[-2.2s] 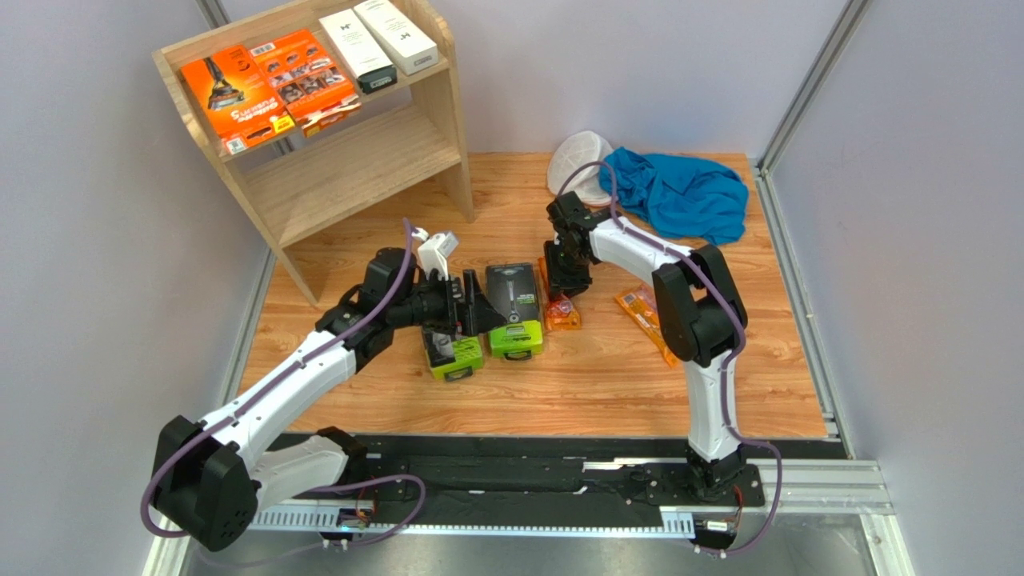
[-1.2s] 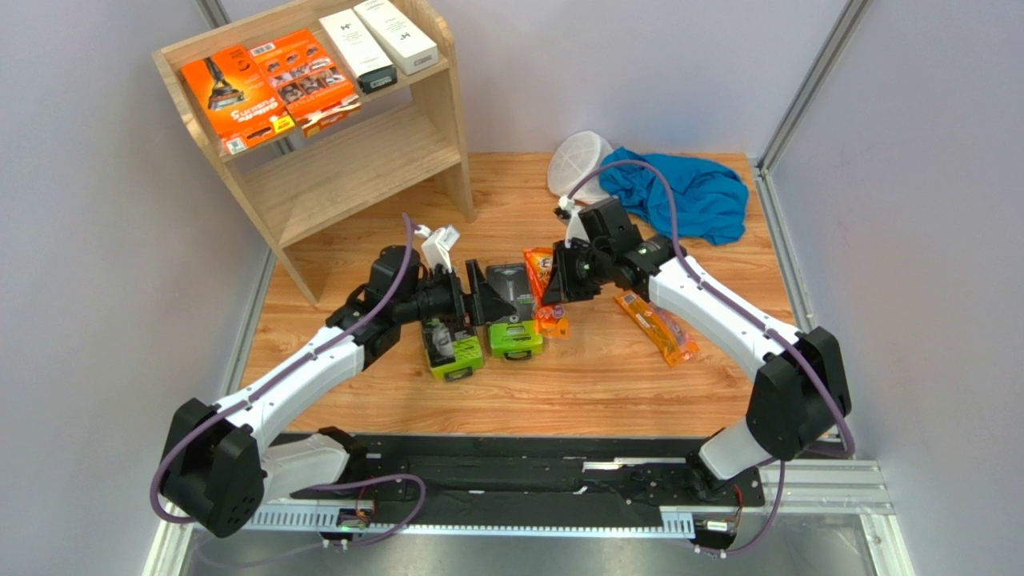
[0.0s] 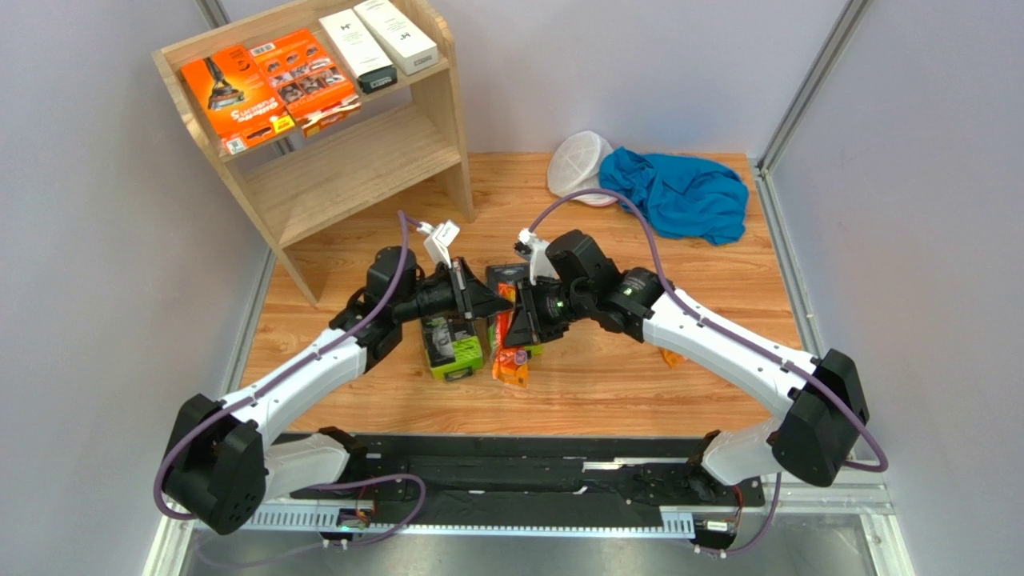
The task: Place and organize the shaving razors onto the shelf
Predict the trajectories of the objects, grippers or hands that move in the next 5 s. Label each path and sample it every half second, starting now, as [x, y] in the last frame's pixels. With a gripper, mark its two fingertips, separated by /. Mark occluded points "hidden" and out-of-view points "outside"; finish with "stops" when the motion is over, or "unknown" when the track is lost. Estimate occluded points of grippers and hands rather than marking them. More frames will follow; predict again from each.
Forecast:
small orange razor pack: [509, 334] [510, 310] [508, 273] [496, 250] [485, 245] [478, 246] [446, 234] [407, 197] [387, 181] [390, 188] [401, 176]
robot's left gripper: [511, 305]/[511, 305] [509, 286]/[509, 286] [504, 233]/[504, 233] [490, 216]/[490, 216] [465, 224]/[472, 223] [417, 276]/[445, 273] [372, 323]/[409, 318] [372, 334]/[410, 329] stops
robot's right gripper: [505, 344]/[506, 344] [519, 343]/[549, 340] [507, 315]/[521, 316] [487, 279]/[488, 280] [480, 274]/[480, 274] [469, 256]/[469, 256] [440, 242]/[440, 242] [395, 202]/[395, 202] [382, 190]/[382, 190] [393, 206]/[393, 206] [408, 200]/[408, 201]

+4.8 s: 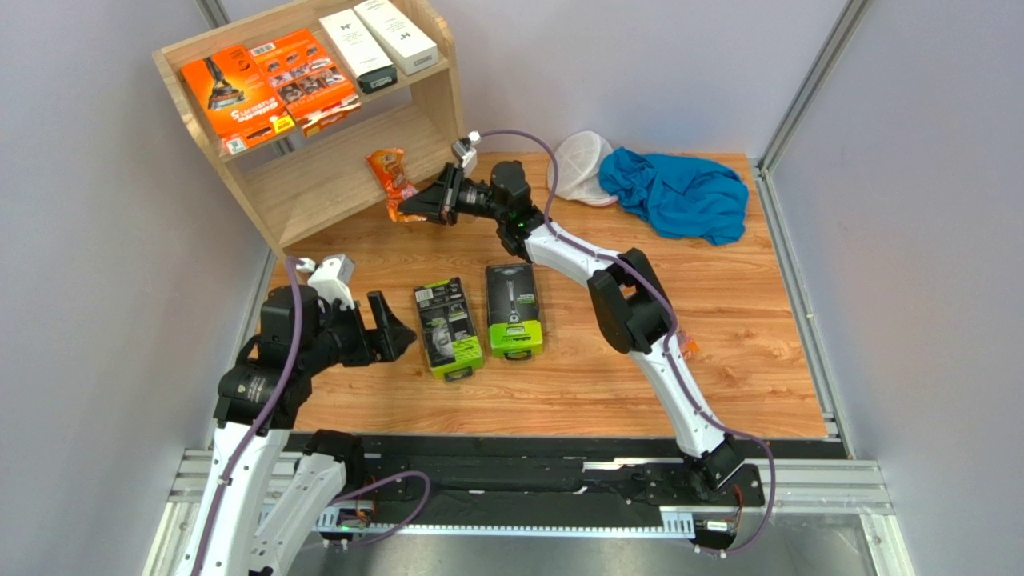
small orange razor pack: [395, 184] [411, 164] [414, 154] [424, 147] stops
robot's right gripper: [402, 204]/[402, 205] [421, 188]/[421, 190] [442, 159]/[442, 160] [449, 172]/[449, 172] [443, 154]/[443, 154] [439, 140]/[439, 141] [437, 149]/[440, 156] [450, 185]/[465, 207] [554, 197]/[591, 208] [629, 283]/[677, 289] [629, 329]/[673, 325]

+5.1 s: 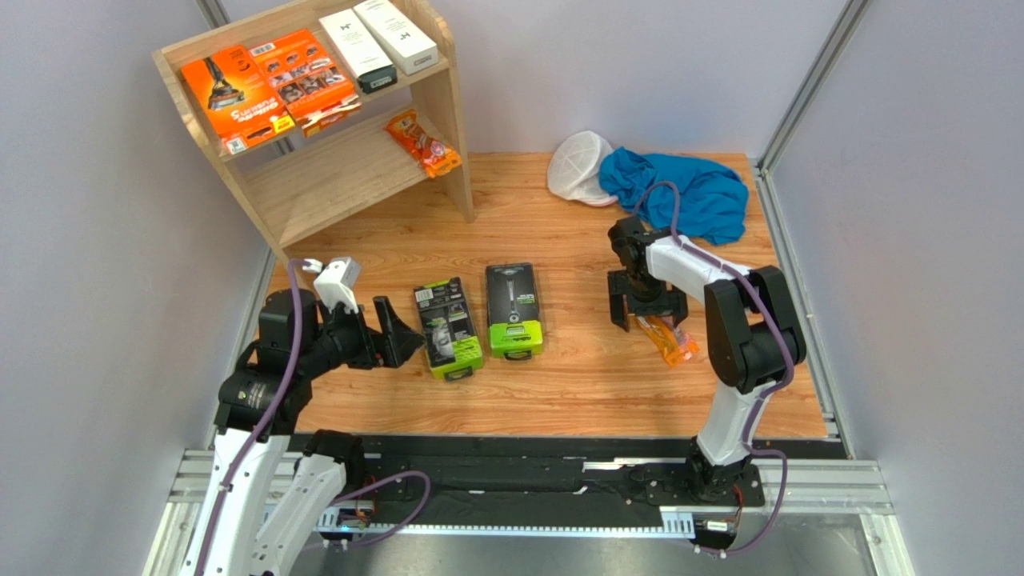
long orange razor pack: [661, 326] [647, 325] [635, 325] [534, 332] [468, 355] [456, 351] [465, 329] [501, 299] [496, 308] [491, 309] [472, 300]
robot's left gripper: [387, 337]/[423, 337] [387, 337]/[424, 337] [395, 336]/[430, 337] [427, 320]/[454, 319] [450, 316]/[475, 317] [461, 315]/[461, 315] [471, 288]/[471, 289] [497, 256]/[497, 256] [493, 265]/[492, 265] [488, 264]/[486, 266] [431, 248]/[460, 260]
robot's right gripper: [629, 328]/[673, 324] [634, 327]/[652, 328] [629, 329]/[637, 330] [542, 325]/[548, 324] [464, 363]/[468, 361] [453, 364]/[458, 361] [497, 348]/[513, 338] [511, 349]/[510, 345] [517, 330]/[509, 326] [503, 324]/[502, 324] [496, 319]/[497, 319]

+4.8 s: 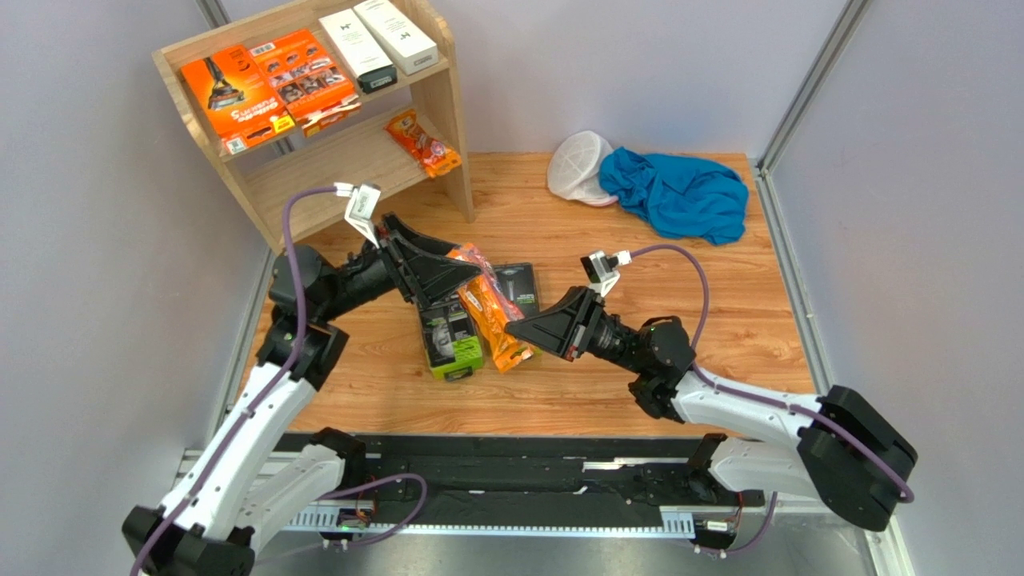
long orange razor pack: [491, 309] [441, 287] [396, 219] [384, 174] stops
robot's left gripper: [470, 250]/[481, 265] [378, 269]/[419, 270] [324, 299]/[373, 293] [322, 311]/[371, 305] [324, 310]/[372, 304] [332, 310]/[379, 304] [344, 310]/[388, 305] stops
robot's right gripper: [506, 325]/[505, 325] [471, 304]/[472, 304] [409, 242]/[410, 242] [397, 174]/[398, 175] [404, 175]/[405, 177] [406, 177]/[410, 183] [403, 173]/[411, 186] [411, 175]/[414, 180] [403, 160]/[403, 160] [404, 165]/[409, 176] [413, 180]/[424, 198]

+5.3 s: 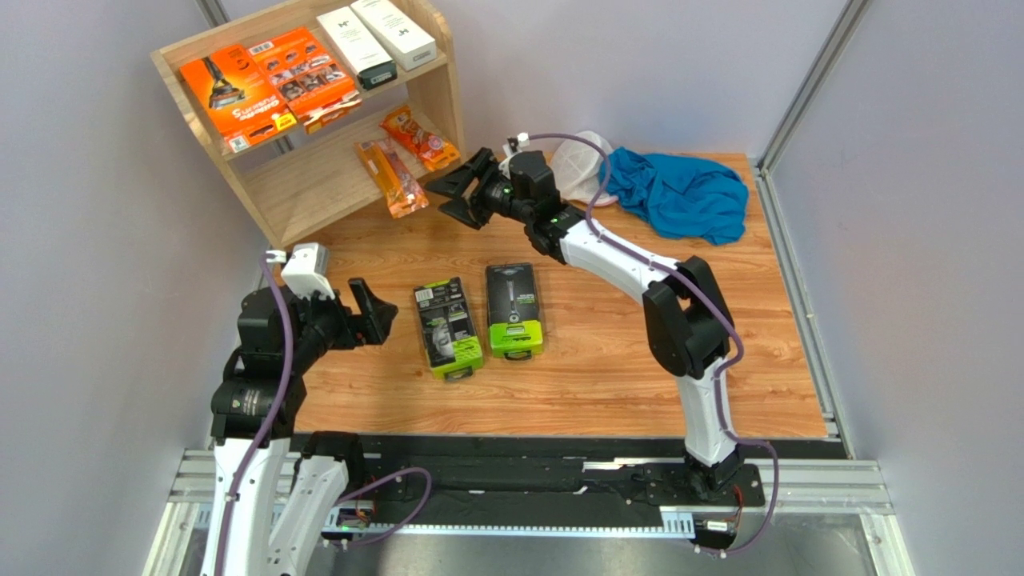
robot's left gripper: [352, 309]/[394, 306] [340, 299]/[385, 295] [336, 300]/[382, 296] [336, 300]/[382, 296] [337, 301]/[383, 297] [340, 301]/[385, 299] [354, 304]/[397, 302] [368, 306]/[408, 304] [373, 306]/[411, 304] [379, 307]/[416, 306] [396, 315]/[429, 313]
robot's right gripper: [428, 186]/[440, 204] [411, 217]/[417, 228] [400, 214]/[404, 224] [399, 198]/[399, 199] [404, 189]/[406, 197] [434, 220]/[441, 235] [503, 301]/[516, 315] [523, 364]/[535, 382] [510, 361]/[514, 374] [512, 358]/[515, 367] [516, 353]/[519, 361]

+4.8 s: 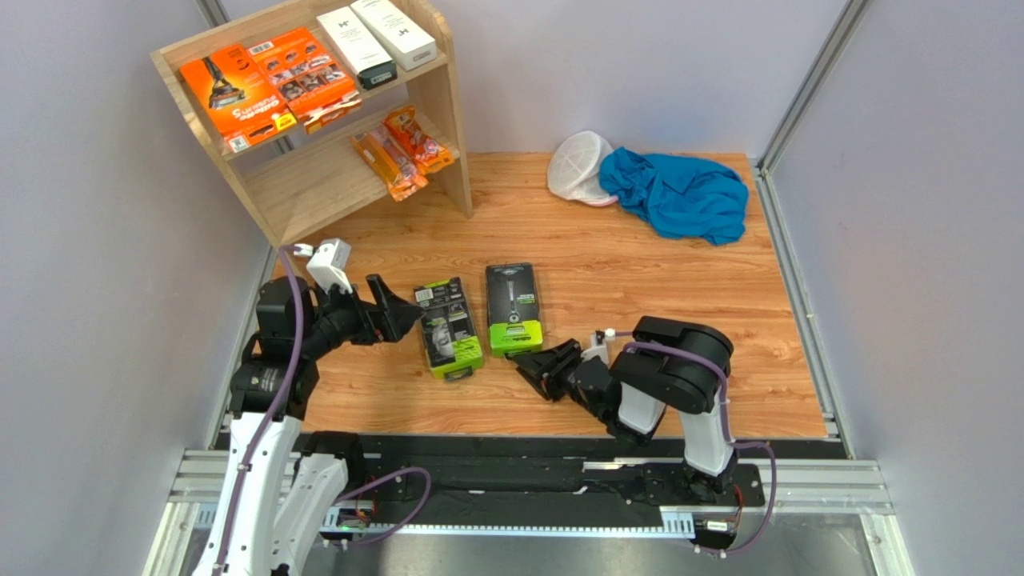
black and green razor box: [514, 309] [512, 304] [512, 304] [517, 305] [540, 306] [558, 312] [566, 318] [568, 320] [577, 321] stops
robot's left gripper: [387, 310]/[422, 308] [406, 317]/[437, 315] [447, 332]/[474, 328] [471, 330]/[496, 320] [494, 332]/[515, 313] [517, 336]/[532, 312] [534, 346]/[548, 318] [556, 369]/[572, 340] [569, 358]/[577, 337] [572, 350]/[578, 330] [573, 344]/[578, 329]
robot's right gripper: [514, 355]/[517, 364] [512, 347]/[513, 350] [512, 346]/[512, 346] [517, 340]/[517, 340] [538, 321]/[538, 321] [554, 335]/[554, 335] [564, 342]/[564, 342] [566, 348]/[566, 348] [573, 353]/[573, 353] [579, 357]/[579, 357] [577, 352]/[582, 365]

